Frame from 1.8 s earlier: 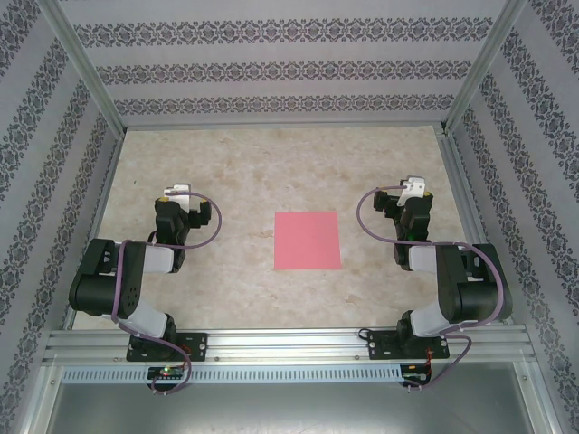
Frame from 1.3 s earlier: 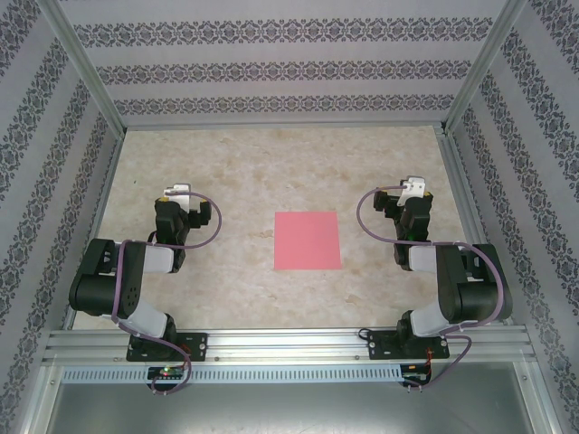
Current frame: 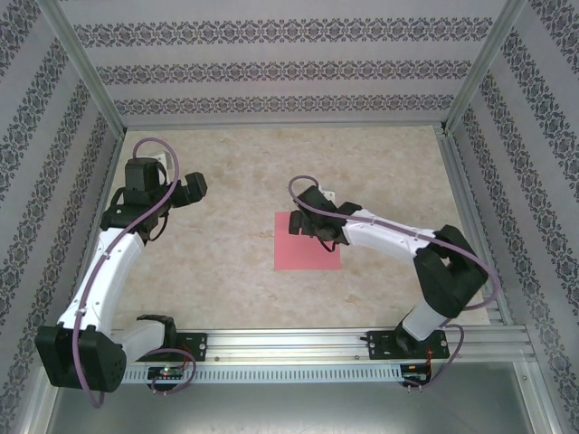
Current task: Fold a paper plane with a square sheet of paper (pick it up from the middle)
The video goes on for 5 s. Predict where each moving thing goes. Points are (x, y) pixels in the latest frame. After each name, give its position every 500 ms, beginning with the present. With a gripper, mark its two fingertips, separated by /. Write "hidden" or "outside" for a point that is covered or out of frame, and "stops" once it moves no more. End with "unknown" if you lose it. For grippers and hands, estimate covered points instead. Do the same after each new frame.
pink square sheet of paper: (307, 240) (305, 238) (299, 230) (299, 229) (298, 228) (298, 227) (298, 226) (299, 228) (299, 228) (299, 227) (285, 223)
robot's left gripper: (168, 192)/(199, 182) (171, 193)/(201, 183) (173, 195)/(204, 186) (176, 195)/(206, 186) (177, 197)/(207, 188) (178, 198)/(208, 189) (178, 198)/(208, 189) (178, 198)/(208, 189) (178, 198)/(208, 189) (179, 199)/(208, 190) (183, 201)/(212, 192)
robot's right gripper: (298, 224)/(329, 228) (290, 232)/(320, 235) (282, 224)/(310, 223) (280, 221)/(311, 218) (284, 231)/(313, 226) (284, 232)/(311, 227) (288, 230)/(311, 226) (285, 216)/(315, 213) (285, 221)/(314, 217) (286, 221)/(310, 218) (285, 220)/(295, 221)

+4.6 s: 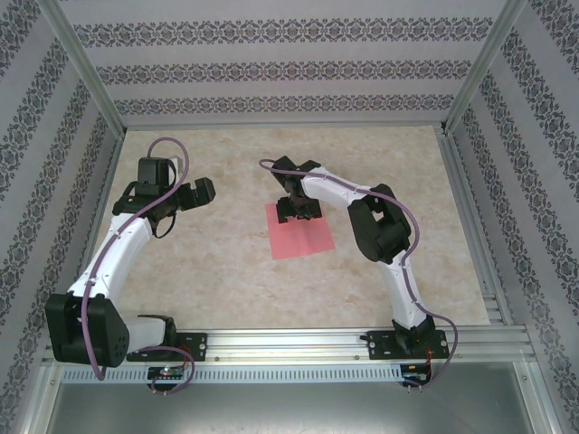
pink square sheet of paper: (299, 227) (281, 221) (268, 219) (279, 226) (284, 228) (289, 229) stops
robot's left gripper: (179, 199)/(209, 190) (186, 202)/(214, 193) (227, 216)/(250, 209) (249, 226)/(267, 220) (262, 233)/(275, 229) (272, 235)/(280, 233) (275, 232)/(282, 230) (274, 229)/(282, 227) (262, 217)/(274, 213) stops
robot's right gripper: (287, 221)/(310, 219) (278, 217)/(287, 218) (268, 209)/(276, 212) (280, 216)/(296, 221) (287, 215)/(304, 220) (291, 216)/(307, 222) (291, 223)/(309, 228) (294, 227)/(307, 231) stops

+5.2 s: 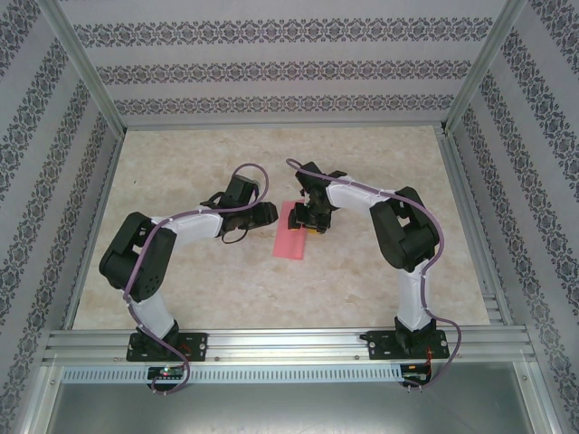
robot's left gripper: (262, 219)/(274, 215) (269, 226)/(277, 223) (270, 225)/(277, 223) (271, 225)/(278, 222) (272, 224)/(278, 222) (274, 224)/(279, 222) (283, 226)/(285, 225) stops
robot's right gripper: (293, 231)/(308, 233) (293, 231)/(309, 234) (293, 231)/(309, 234) (294, 232)/(309, 235) (294, 232)/(309, 235) (294, 232)/(309, 235) (294, 232)/(309, 235) (293, 228)/(309, 232) (294, 210)/(298, 212) (291, 225)/(291, 226) (298, 234)/(298, 234)

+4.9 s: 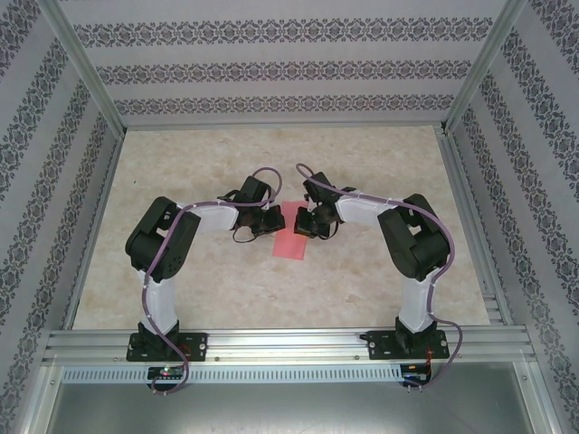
robot's right gripper: (297, 234)/(297, 234) (302, 235)/(303, 235) (302, 219)/(302, 219) (298, 226)/(298, 226) (315, 211)/(315, 211) (296, 218)/(296, 219) (309, 208)/(309, 208) (308, 198)/(308, 198) (309, 205)/(309, 205) (309, 209)/(309, 209) (297, 240)/(297, 240)

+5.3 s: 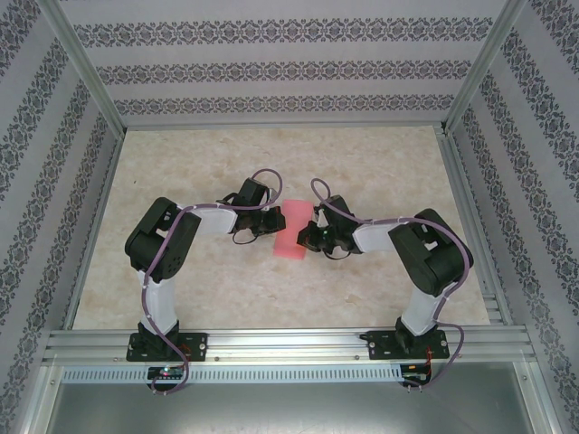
pink square sheet of paper: (293, 230) (293, 230) (293, 230) (293, 230) (293, 230) (295, 235) (297, 247) (295, 249) stops
robot's left gripper: (282, 231)/(282, 231) (282, 231)/(282, 231) (282, 231)/(282, 231) (282, 231)/(282, 231) (284, 228)/(284, 228) (283, 230)/(283, 230) (280, 250)/(285, 249) (263, 249)/(274, 248) (290, 260)/(292, 260) (296, 268)/(296, 268) (295, 268)/(296, 268)
robot's right gripper: (297, 243)/(297, 243) (300, 253)/(301, 253) (292, 250)/(292, 250) (301, 261)/(301, 261) (302, 228)/(302, 228) (305, 227)/(305, 227) (309, 251)/(310, 251) (307, 241)/(308, 241) (303, 247)/(304, 247) (305, 252)/(305, 252) (302, 256)/(302, 256)

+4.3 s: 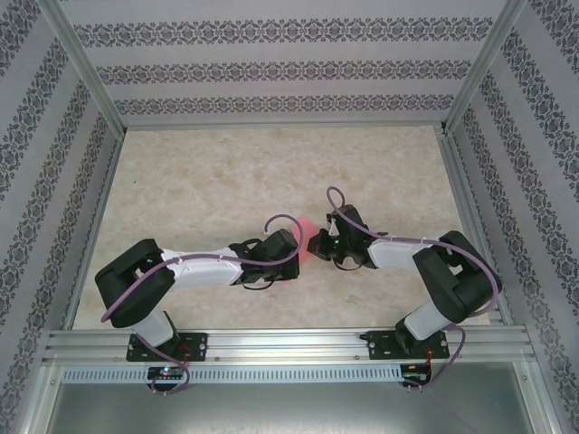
robot's left gripper: (295, 270)/(295, 269) (294, 269)/(295, 269) (295, 265)/(295, 265) (294, 268)/(295, 267) (294, 268)/(295, 268) (294, 268)/(295, 268) (295, 268)/(295, 268) (303, 261)/(303, 260) (301, 263)/(301, 263) (295, 274)/(295, 274) (288, 284)/(289, 284)
robot's right gripper: (307, 249)/(307, 249) (304, 255)/(304, 255) (302, 256)/(302, 256) (304, 254)/(304, 254) (321, 233)/(321, 233) (308, 237)/(308, 237) (305, 247)/(305, 247) stops

